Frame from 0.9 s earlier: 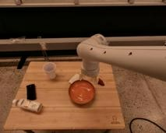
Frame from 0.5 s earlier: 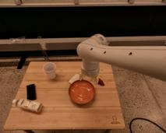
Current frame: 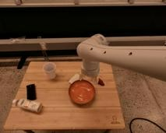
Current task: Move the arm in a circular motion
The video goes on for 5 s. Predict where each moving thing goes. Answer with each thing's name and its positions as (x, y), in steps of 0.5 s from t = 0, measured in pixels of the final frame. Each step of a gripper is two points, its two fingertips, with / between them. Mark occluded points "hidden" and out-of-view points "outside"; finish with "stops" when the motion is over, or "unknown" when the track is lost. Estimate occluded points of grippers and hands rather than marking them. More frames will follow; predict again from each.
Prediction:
robot's right gripper: (80, 79)/(97, 83) (80, 79)/(97, 83) (82, 76)/(98, 79) (81, 74)/(97, 78) (79, 70)/(95, 73) (74, 68)/(89, 69) (69, 66)/(84, 66) (66, 66)/(81, 65) (57, 68)/(72, 67) (48, 74)/(64, 71) (45, 79)/(62, 76)

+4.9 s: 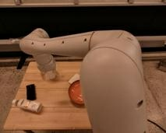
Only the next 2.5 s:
robot's right gripper: (45, 79)/(61, 76) (45, 82)/(62, 78) (43, 90)/(61, 86) (42, 96)/(61, 91) (46, 97)/(65, 92) (47, 97)/(66, 92)

